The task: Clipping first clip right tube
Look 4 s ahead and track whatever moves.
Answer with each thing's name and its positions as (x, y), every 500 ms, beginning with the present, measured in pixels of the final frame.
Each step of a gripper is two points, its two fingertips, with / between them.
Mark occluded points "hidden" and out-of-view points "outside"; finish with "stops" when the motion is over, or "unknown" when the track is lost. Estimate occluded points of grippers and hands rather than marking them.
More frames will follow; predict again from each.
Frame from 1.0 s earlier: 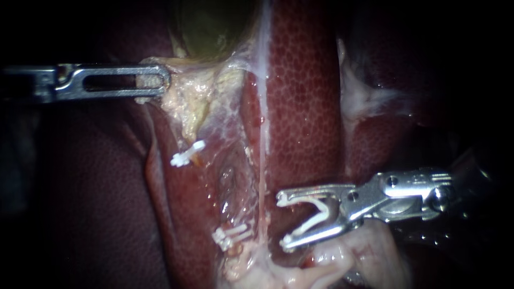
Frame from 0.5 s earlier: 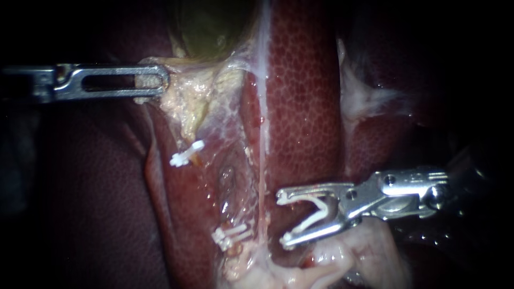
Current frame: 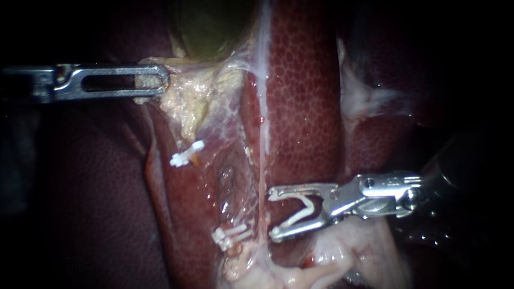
white surgical clip: (295, 210) (283, 209) (274, 212) (265, 215) (261, 218) (258, 220) (255, 221) stops
right gripper: (269, 193)/(271, 237) (259, 192)/(258, 233) (251, 195)/(250, 236) (243, 199)/(242, 239) (237, 203)/(237, 242) (234, 208)/(236, 240) (231, 213)/(234, 236) (227, 224)/(234, 233) (226, 222)/(232, 230)

